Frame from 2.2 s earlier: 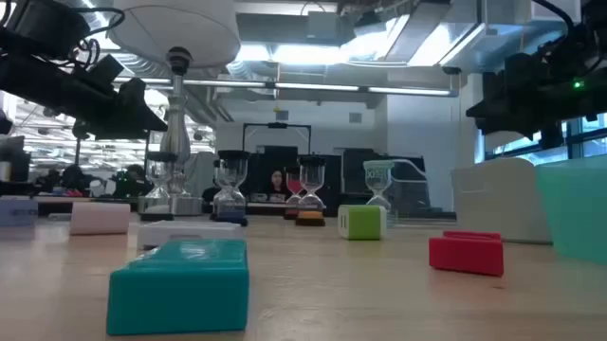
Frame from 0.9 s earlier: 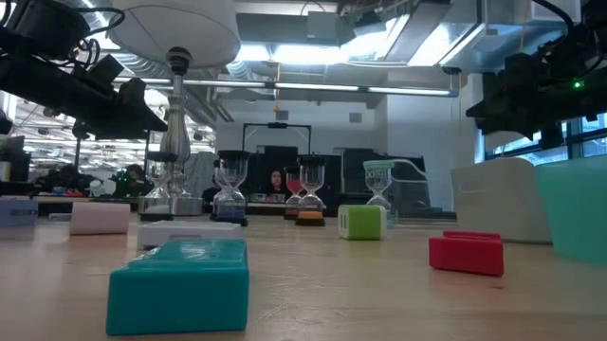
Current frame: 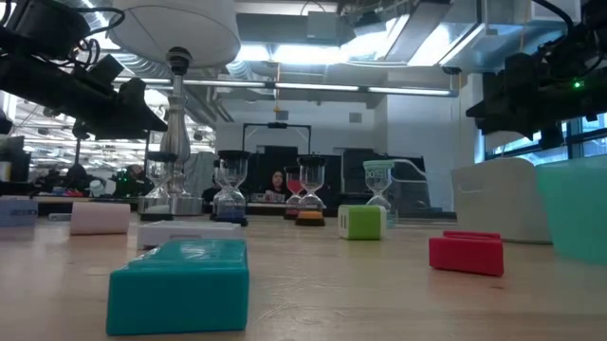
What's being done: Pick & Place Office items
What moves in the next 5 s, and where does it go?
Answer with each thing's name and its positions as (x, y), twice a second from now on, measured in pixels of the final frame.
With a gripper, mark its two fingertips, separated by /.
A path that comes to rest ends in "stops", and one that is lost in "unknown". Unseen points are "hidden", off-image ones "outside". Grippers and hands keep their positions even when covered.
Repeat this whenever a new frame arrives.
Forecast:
robot's right gripper: (466, 114)/(477, 126) (466, 114)/(477, 126) (466, 114)/(477, 126) (464, 101)/(469, 127) (463, 81)/(466, 108) outside/(467, 21) (407, 34)/(418, 43) (364, 99)/(380, 110) (360, 114)/(382, 127) (366, 123)/(392, 133) (366, 127)/(401, 139)

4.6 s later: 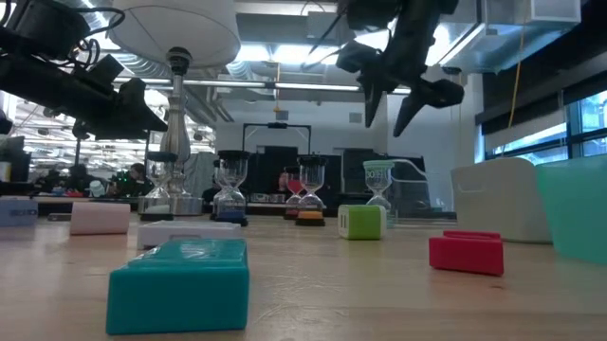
mint green hourglass: (378, 194) (378, 194) (378, 194) (378, 194) (378, 194) (378, 194) (380, 194) (381, 160) (383, 104) (410, 119) (445, 156)
robot's right gripper: (369, 127)/(395, 137) (363, 127)/(403, 141) (357, 156)/(410, 168) (355, 165)/(407, 174) (352, 171)/(404, 179) (354, 185)/(405, 191) (366, 186)/(392, 189) (348, 142)/(371, 147) (369, 87)/(390, 90) (400, 118)/(421, 116) (427, 149)/(448, 148)

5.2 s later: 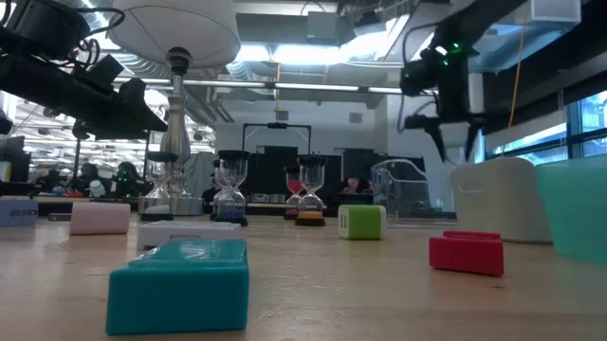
robot's right gripper: (444, 163)/(465, 162) (458, 185)/(481, 185) (458, 190)/(482, 190) (448, 164)/(491, 160) (406, 122)/(448, 124) (358, 117)/(404, 126) (332, 114)/(383, 127) (310, 137)/(363, 149) (295, 151)/(342, 159) (290, 179)/(337, 185) (291, 178)/(332, 185)

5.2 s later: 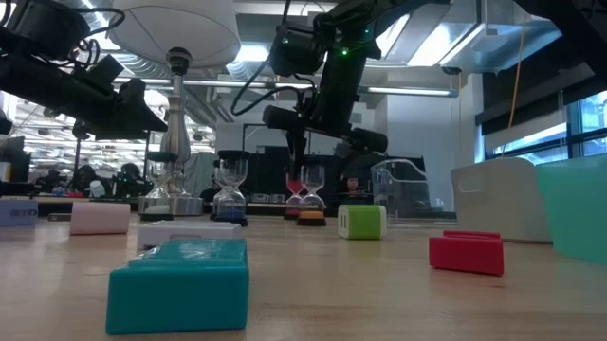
black hourglass with orange sand: (312, 191) (324, 149) (356, 96) (398, 121) (420, 158) (436, 187) (438, 195) stops
robot's right gripper: (295, 179)/(329, 186) (302, 141)/(326, 149) (351, 80)/(372, 85) (388, 121)/(409, 119) (411, 157)/(433, 157) (422, 187)/(446, 188) (425, 188)/(449, 189) (422, 184)/(459, 185) (401, 136)/(441, 136) (365, 102)/(407, 111) (361, 71)/(395, 94)

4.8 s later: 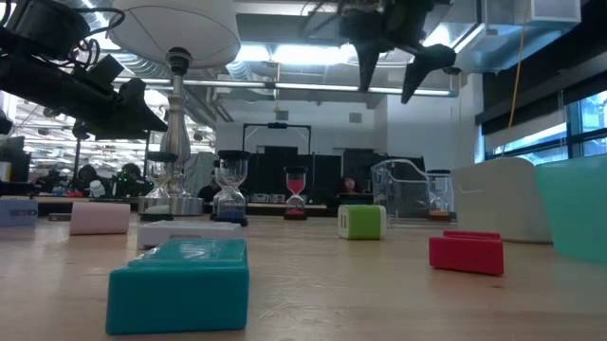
green and white USB charger: (362, 222) (362, 222) (362, 222) (362, 222) (362, 222) (362, 222) (362, 222) (362, 222) (362, 222) (362, 221) (368, 174)
robot's right gripper: (365, 91)/(403, 103) (368, 53)/(392, 82) (331, 97)/(347, 97) (328, 149)/(347, 140) (336, 165)/(347, 163) (354, 161)/(363, 168) (353, 161)/(352, 168) (353, 215)/(352, 213) (351, 230)/(352, 223) (346, 228)/(351, 225) (337, 163)/(343, 167)

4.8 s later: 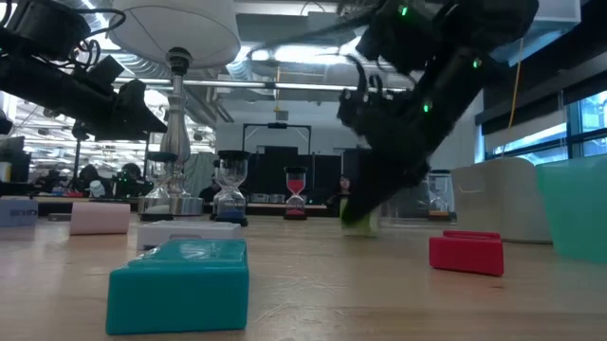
green and white USB charger: (360, 216) (379, 111) (473, 128) (520, 161) hidden hidden hidden hidden hidden hidden hidden
robot's right gripper: (343, 219)/(350, 218) (364, 113)/(369, 120) (452, 131)/(461, 140) (496, 163)/(511, 168) (490, 199)/(510, 203) (484, 201)/(507, 207) (476, 198)/(508, 209) (455, 125)/(511, 141) (455, 89)/(559, 82) (398, 151)/(538, 145) (390, 164)/(525, 169)

